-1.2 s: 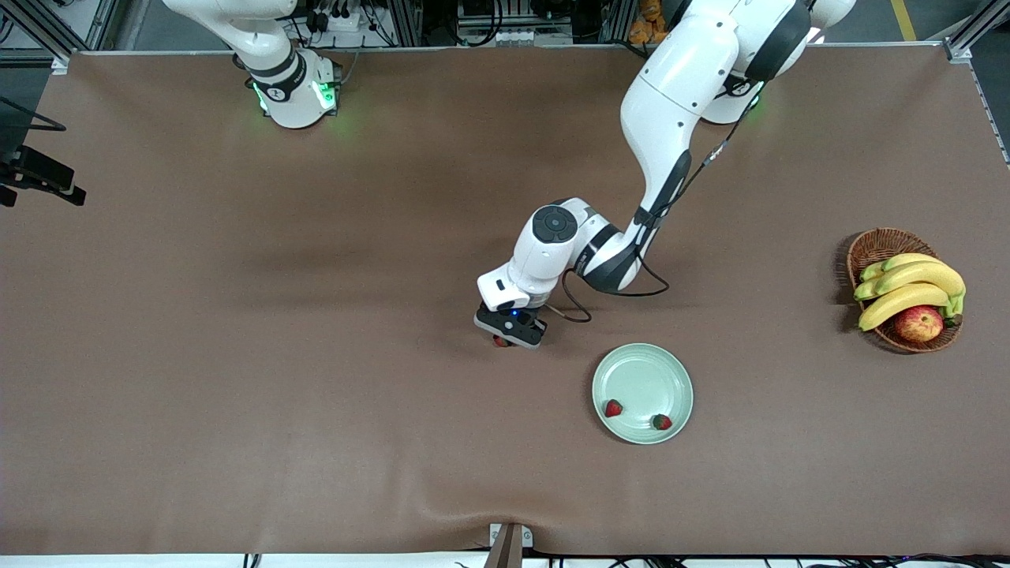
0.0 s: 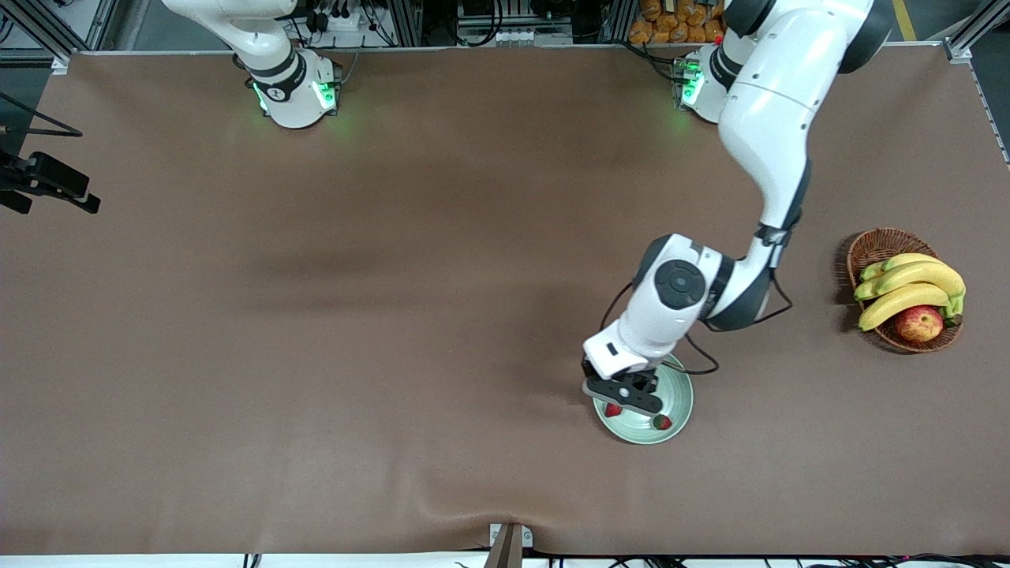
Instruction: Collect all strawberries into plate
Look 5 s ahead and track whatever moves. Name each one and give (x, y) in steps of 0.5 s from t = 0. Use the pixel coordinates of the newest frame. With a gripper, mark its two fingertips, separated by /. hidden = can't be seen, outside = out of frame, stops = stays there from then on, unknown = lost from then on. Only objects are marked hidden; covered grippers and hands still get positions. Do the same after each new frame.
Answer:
red strawberry: (620, 396) (658, 403) (668, 404) stops
robot's left gripper: (597, 390)/(612, 395) (633, 393)/(650, 399) (632, 387)/(674, 400) (635, 389)/(679, 403) (657, 401)/(703, 412) (692, 404)/(740, 412) (742, 337)/(801, 342) (770, 266)/(836, 268) (804, 186)/(876, 184) (848, 207)/(920, 204) (906, 214)/(978, 209)

